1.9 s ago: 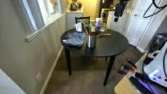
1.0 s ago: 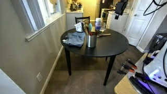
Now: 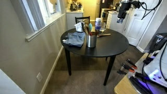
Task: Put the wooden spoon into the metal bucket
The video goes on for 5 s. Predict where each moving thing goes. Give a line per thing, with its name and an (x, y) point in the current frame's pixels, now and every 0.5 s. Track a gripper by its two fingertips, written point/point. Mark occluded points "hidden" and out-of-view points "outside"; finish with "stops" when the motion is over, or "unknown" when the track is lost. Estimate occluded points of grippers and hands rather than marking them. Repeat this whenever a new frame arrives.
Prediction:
gripper: (121, 23)/(118, 23) (118, 26)/(116, 25) (117, 24)/(114, 23) (117, 24)/(113, 23) (117, 24)/(113, 23) (118, 18)/(115, 17) (115, 24)/(113, 23) (111, 25)/(110, 25) (111, 25)/(109, 25) (110, 25)/(109, 25) (108, 26)/(107, 27)

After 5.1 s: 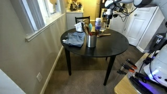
gripper: (107, 27)/(108, 27) (107, 30)/(109, 31) (104, 30)/(107, 32) (102, 30)/(105, 32) (102, 30)/(105, 32) (100, 34)/(103, 36) (100, 34)/(103, 36) (99, 34)/(102, 36) (101, 34)/(104, 36) (99, 35)/(103, 37) (99, 34)/(103, 36)

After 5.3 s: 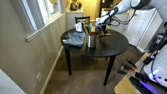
dark wooden spoon: (103, 36) (103, 36) (103, 36) (103, 36) (103, 36) (103, 35) (103, 34) (102, 33) (101, 30) (98, 28) (96, 27)
gripper: (100, 34)/(104, 36) (101, 34)/(105, 36) (102, 34)/(106, 36) (102, 34)/(106, 35) (102, 34)/(106, 36) (102, 35)/(105, 36) (103, 35)/(104, 36) (103, 35)/(104, 35) (101, 30)/(102, 30) (96, 27)/(97, 28) (94, 26)/(95, 26)

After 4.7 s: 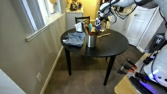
dark wooden spoon: (97, 27) (96, 27) (96, 27) (93, 24) (91, 21) (90, 21) (90, 22) (90, 24) (90, 26) (90, 29) (89, 31)
gripper: (95, 27)/(96, 27) (94, 26)/(95, 26) (94, 26)/(95, 26) (93, 23)/(93, 23) (90, 20)/(90, 20) (87, 18)/(87, 19) (87, 22)/(88, 22) (89, 24)/(90, 24) (90, 25)/(92, 25) (90, 25)/(94, 26) (92, 23)/(96, 25)

